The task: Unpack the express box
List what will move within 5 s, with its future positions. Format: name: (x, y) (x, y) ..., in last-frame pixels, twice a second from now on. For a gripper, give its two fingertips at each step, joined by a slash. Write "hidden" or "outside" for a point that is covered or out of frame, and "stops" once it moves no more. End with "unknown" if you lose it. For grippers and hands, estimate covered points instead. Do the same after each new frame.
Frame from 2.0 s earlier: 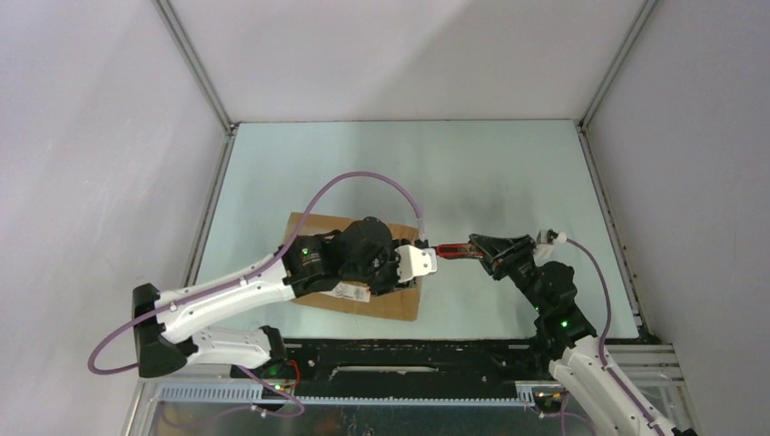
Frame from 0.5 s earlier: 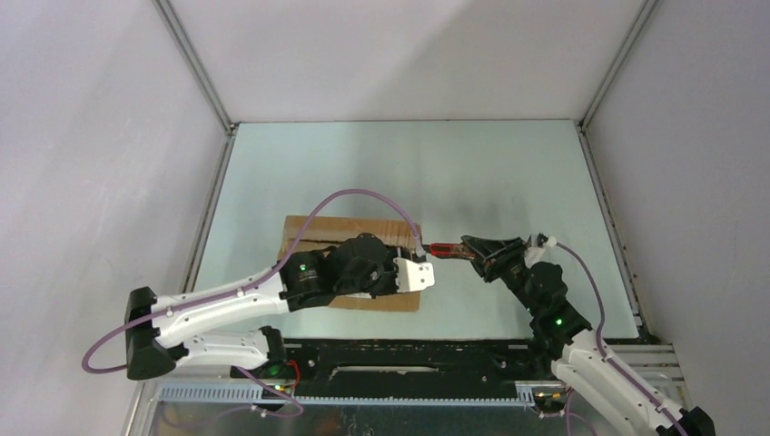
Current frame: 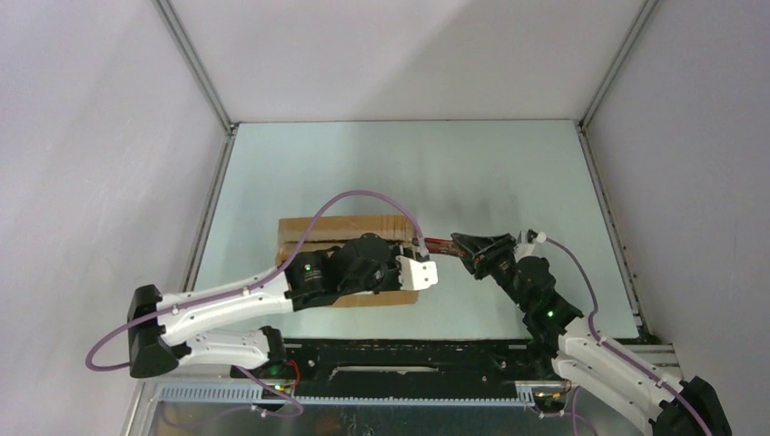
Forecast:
robot's left gripper: (406, 261)/(408, 272) (408, 259)/(410, 270) (413, 264)/(415, 273) (415, 265)/(417, 275) (422, 260)/(424, 269) (415, 262)/(417, 270) (401, 264)/(405, 281) (387, 245)/(403, 280) (386, 242)/(404, 271) stops
robot's right gripper: (452, 236)/(451, 240) (444, 231)/(444, 235) (462, 232)/(461, 236) (461, 233)/(461, 237) (450, 229)/(450, 234) (473, 229)/(473, 234) (480, 238)/(481, 241) (466, 240)/(467, 242) (459, 237)/(460, 240) stops

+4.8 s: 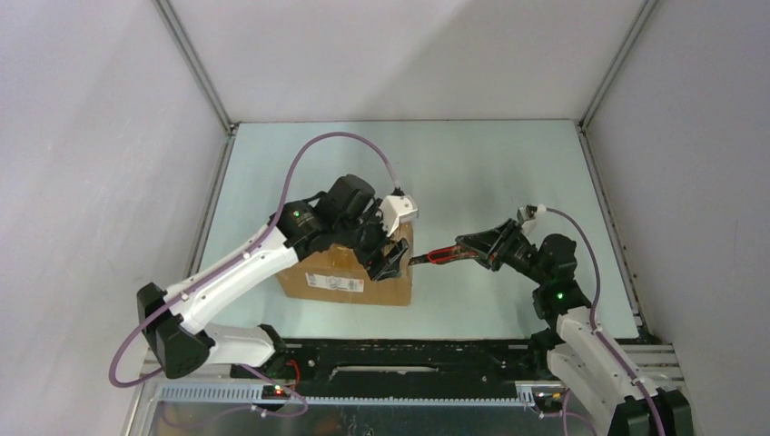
brown cardboard box: (345, 258) (344, 258) (341, 258) (340, 259) (338, 259) (336, 257) (334, 255) (331, 256) (333, 257) (333, 256) (330, 249)
red utility knife: (449, 254) (445, 255) (445, 257) (448, 255) (450, 250) (447, 252) (442, 256) (437, 257) (439, 255) (438, 254) (427, 266)
robot's left gripper: (386, 246)/(400, 274) (385, 248)/(399, 277) (387, 256)/(395, 279) (394, 261)/(397, 269) (393, 264)/(396, 272) (389, 262)/(392, 269) (390, 260)/(392, 264) (393, 259)/(393, 259) (354, 218)/(385, 238) (358, 237)/(390, 249) (358, 228)/(390, 239)
robot's right gripper: (457, 237)/(457, 240) (452, 238)/(452, 241) (445, 242)/(444, 246) (462, 237)/(462, 240) (457, 234)/(457, 237) (454, 235)/(454, 238) (452, 239)/(451, 243) (445, 243)/(444, 247) (450, 239)/(449, 243) (450, 235)/(450, 238) (438, 249)/(439, 251)

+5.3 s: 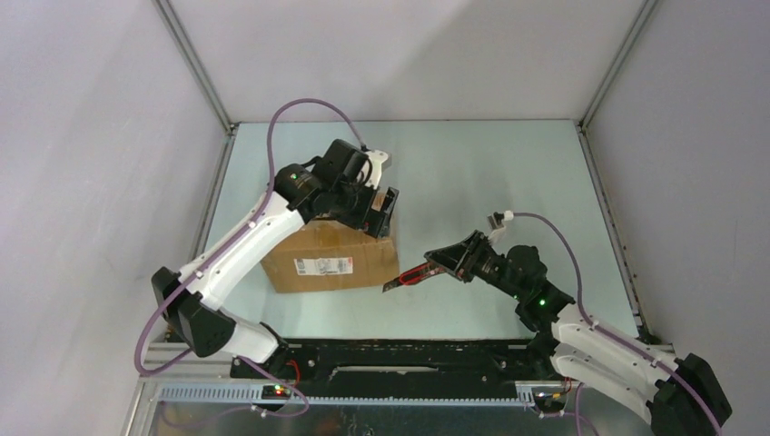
brown cardboard box: (328, 245) (326, 237) (334, 234) (348, 236) stops
red utility knife: (420, 273) (419, 253) (423, 240) (440, 240) (449, 234) (430, 236) (408, 257) (407, 256) (404, 257) (401, 260) (399, 263)
robot's left gripper: (355, 217)/(387, 232) (350, 207)/(381, 224) (377, 214)/(406, 227) (376, 227)/(407, 238) (310, 266)/(341, 249) (303, 263)/(320, 232) (299, 250)/(322, 221) (307, 258)/(331, 229) (316, 259)/(339, 228) (322, 256)/(344, 225) (323, 246)/(344, 214)
robot's right gripper: (426, 252)/(428, 254) (424, 236)/(426, 238) (434, 220)/(435, 223) (460, 220)/(461, 222) (460, 201)/(463, 202) (435, 208)/(439, 209) (409, 229)/(412, 229) (410, 227)/(414, 228) (407, 229)/(410, 230) (403, 233)/(407, 233) (402, 234)/(405, 235)

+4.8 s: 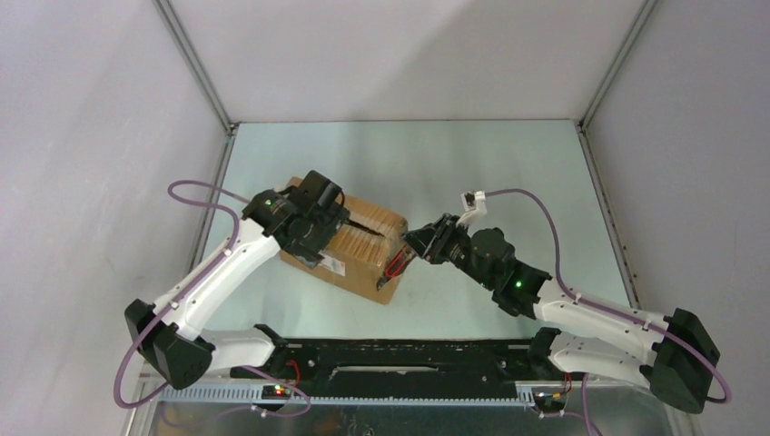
brown cardboard box: (342, 240) (345, 234) (349, 230) (351, 232) (351, 234) (356, 238) (355, 245) (354, 251) stops
red utility knife: (399, 261) (397, 265) (411, 259) (428, 240) (426, 239) (429, 242) (436, 251) (432, 252) (406, 239) (407, 236) (414, 233)
robot's left gripper: (322, 254)/(343, 222) (329, 245)/(348, 213) (334, 249)/(346, 228) (333, 251)/(345, 229) (335, 255)/(347, 234) (342, 258)/(356, 238) (335, 260)/(354, 243) (326, 262)/(347, 248) (325, 262)/(347, 250) (323, 255)/(357, 241) (331, 237)/(360, 242)
robot's right gripper: (402, 233)/(406, 234) (399, 237)/(403, 237) (416, 230)/(420, 230) (439, 212)/(440, 214) (440, 213)/(440, 216) (434, 214)/(435, 218) (435, 225)/(438, 227) (431, 220)/(434, 221) (399, 213)/(403, 212) (402, 207)/(406, 206) (403, 208)/(405, 208)

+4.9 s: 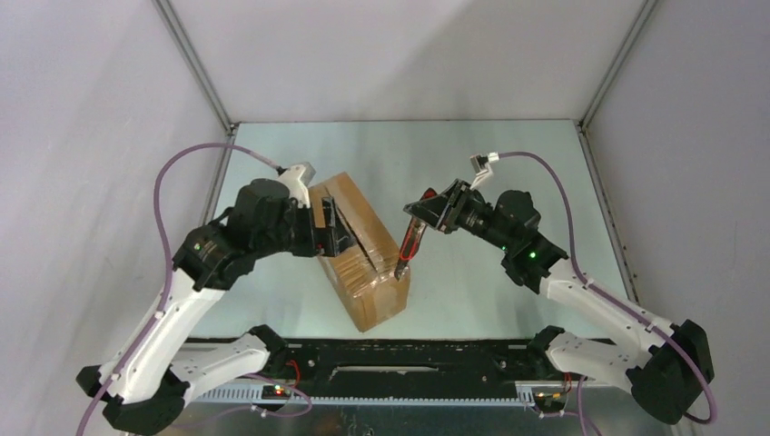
red utility knife: (414, 234) (412, 232) (410, 230) (409, 236) (404, 208) (418, 198) (416, 205) (430, 202) (438, 220) (430, 237) (434, 243)
robot's left gripper: (323, 238)/(354, 240) (380, 238)/(397, 251) (402, 258)/(410, 264) (397, 267)/(398, 268) (372, 221)/(373, 222) (389, 196)/(389, 196) (389, 199)/(390, 200) (376, 194)/(398, 219) (357, 190)/(382, 230) (419, 251)/(425, 281) (427, 262)/(427, 265)
robot's right gripper: (406, 206)/(409, 206) (396, 207)/(397, 207) (401, 201)/(402, 202) (420, 213)/(424, 208) (456, 211)/(462, 216) (426, 207)/(438, 219) (422, 185)/(430, 193) (422, 189)/(424, 190) (437, 204)/(438, 202) (423, 220)/(423, 217) (423, 228)/(423, 220)

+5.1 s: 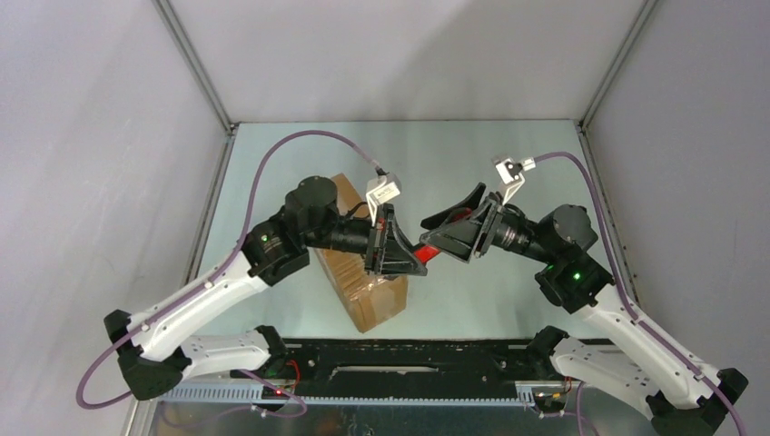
brown cardboard box: (355, 252) (355, 252) (355, 252) (355, 252) (355, 252) (355, 252) (356, 231) stops
red utility knife: (436, 245) (434, 247) (435, 251) (447, 257) (440, 269) (426, 281) (447, 243) (445, 248) stops
robot's left gripper: (427, 266)/(428, 269) (424, 269)/(424, 271) (415, 263)/(420, 278) (357, 251)/(385, 269) (359, 246)/(392, 252) (352, 249)/(385, 238) (356, 244)/(388, 233) (345, 216)/(374, 242) (370, 216)/(375, 256) (379, 219)/(381, 259) (383, 230)/(381, 271)
robot's right gripper: (421, 234)/(422, 221) (419, 242)/(419, 237) (419, 239)/(420, 237) (447, 244)/(449, 244) (438, 261)/(440, 262) (424, 271)/(427, 273) (445, 231)/(448, 233) (441, 236)/(442, 238) stops

